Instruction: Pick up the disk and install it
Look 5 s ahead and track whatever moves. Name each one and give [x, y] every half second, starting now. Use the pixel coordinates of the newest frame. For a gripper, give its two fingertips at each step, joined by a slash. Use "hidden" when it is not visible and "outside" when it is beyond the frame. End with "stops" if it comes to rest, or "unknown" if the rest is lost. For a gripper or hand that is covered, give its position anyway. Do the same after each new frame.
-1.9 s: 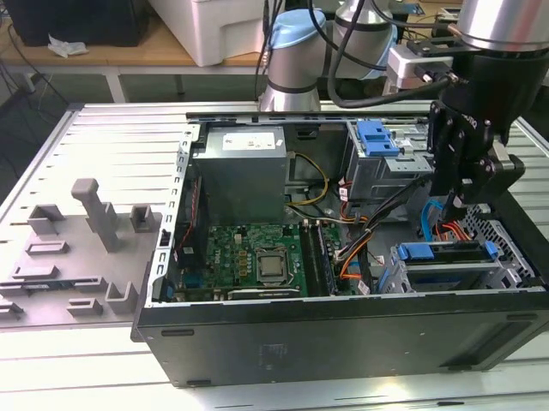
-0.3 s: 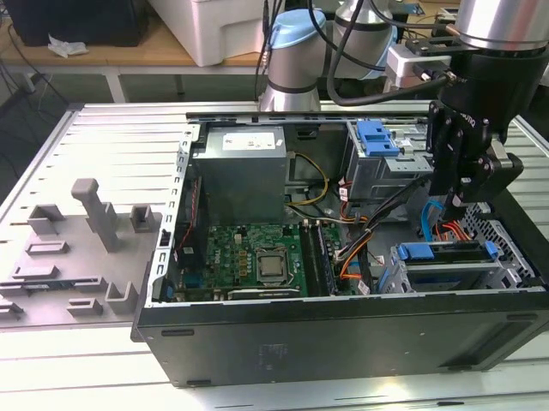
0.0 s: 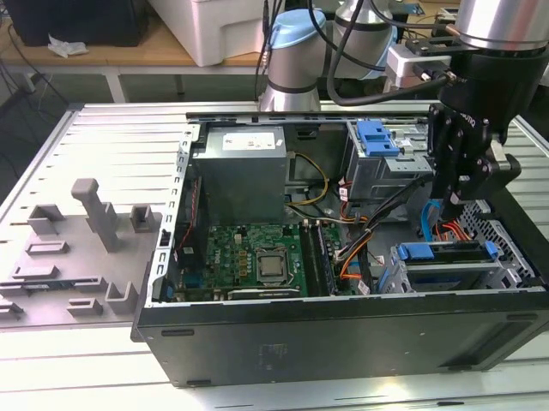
gripper: [440, 196]/[451, 212] [444, 203]/[447, 206] [444, 203]/[447, 206] [444, 203]/[447, 206] [446, 205]/[448, 209] [448, 207]/[450, 211] [451, 211]/[453, 215] [454, 215]/[456, 220] stops

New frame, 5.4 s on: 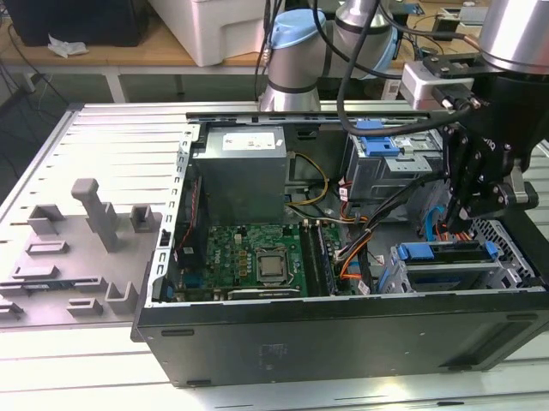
gripper: [456, 221]/[459, 225] [456, 222]/[459, 227] [456, 223]/[458, 227] [455, 224]/[458, 228] [455, 225]/[457, 229] [454, 226]/[457, 230] [454, 228]/[456, 232] [454, 229]/[456, 234] stops

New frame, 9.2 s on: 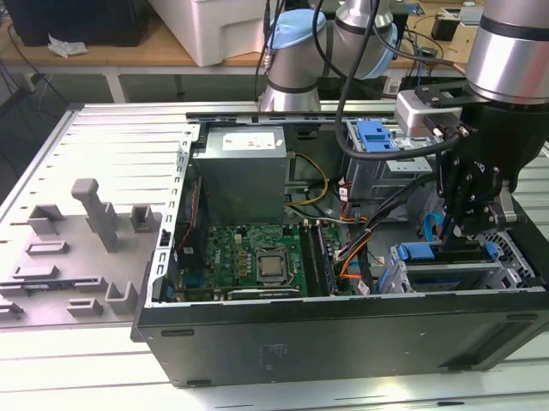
gripper: [451, 237]/[453, 241] [451, 238]/[453, 242] [451, 238]/[453, 242] [451, 238]/[453, 242] [451, 238]/[453, 242] [450, 238]/[453, 243] [446, 230]/[458, 250] [446, 228]/[460, 251] [448, 226]/[463, 249] [450, 225]/[466, 248] [452, 224]/[468, 247]

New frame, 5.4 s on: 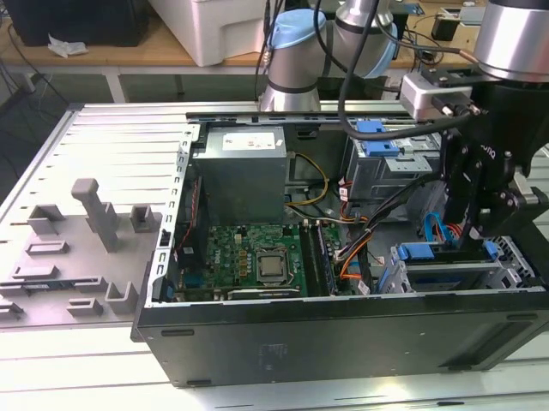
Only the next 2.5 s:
gripper: [454, 220]/[470, 243] [454, 220]/[470, 243] [454, 220]/[470, 243] [459, 228]/[464, 236] stops

